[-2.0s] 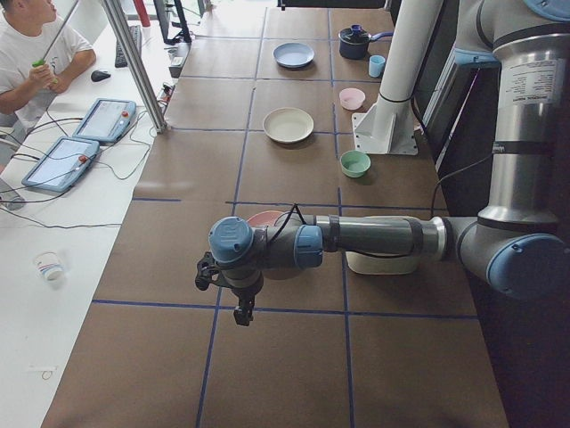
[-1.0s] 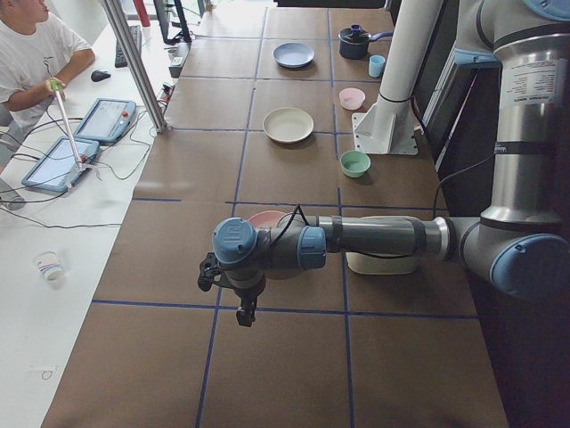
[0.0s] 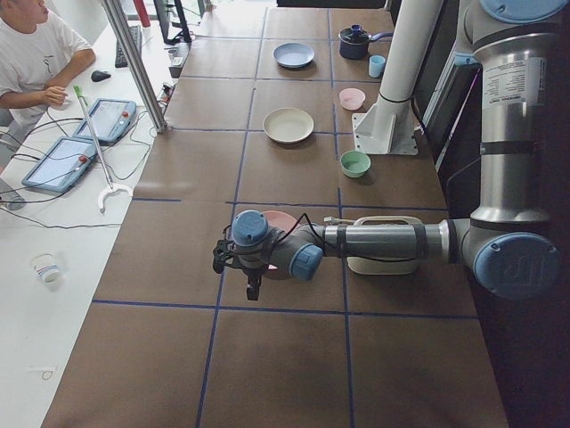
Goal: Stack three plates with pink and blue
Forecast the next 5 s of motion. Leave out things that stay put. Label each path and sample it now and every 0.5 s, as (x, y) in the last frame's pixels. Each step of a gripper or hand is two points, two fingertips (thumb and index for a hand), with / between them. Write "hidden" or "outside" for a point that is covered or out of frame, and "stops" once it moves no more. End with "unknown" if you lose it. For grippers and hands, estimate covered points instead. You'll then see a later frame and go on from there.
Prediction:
pink plate: (271, 236) (269, 235) (267, 233) (266, 231) (274, 191) (284, 146) (290, 118) (289, 122) stops
left gripper: (251, 300)/(254, 295) (254, 290)/(257, 285) (257, 281)/(260, 275) (261, 271)/(262, 265) (268, 225)/(270, 219) (276, 174)/(278, 169) (282, 141)/(284, 136) (283, 140)/(285, 135) stops
right gripper: outside outside outside outside outside outside (281, 18)/(283, 16) (284, 30)/(285, 28) (285, 39)/(286, 36) (286, 44)/(287, 41) (287, 48)/(288, 45)
hand on the left: (63, 90)/(68, 96) outside outside outside outside outside (47, 105)/(51, 109) stops

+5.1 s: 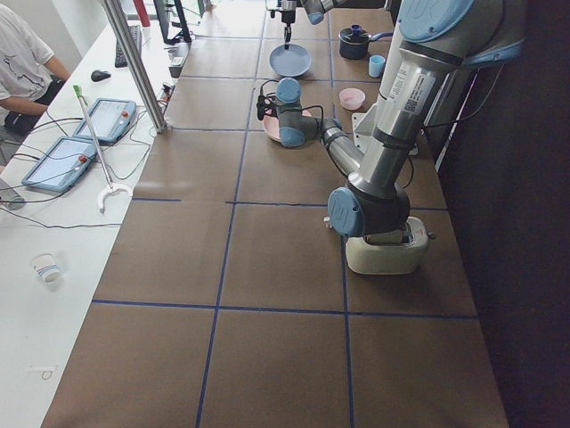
blue plate: (290, 60) (291, 82) (292, 101) (290, 112) (289, 122) stops
left gripper: (285, 136)/(287, 131) (284, 134)/(286, 129) (281, 136)/(283, 131) (274, 145)/(277, 140) (267, 156)/(270, 152) (242, 202)/(245, 198) (219, 247)/(223, 243) (231, 284)/(235, 279) (240, 307)/(244, 303) (245, 309)/(249, 304) (250, 310)/(253, 306)
right gripper: (287, 49)/(288, 45) (288, 68)/(289, 64) (288, 81)/(289, 77) (282, 79)/(285, 76) (277, 75)/(281, 74) (277, 44)/(280, 42) (276, 14)/(279, 13) (279, 11)/(282, 10) stops

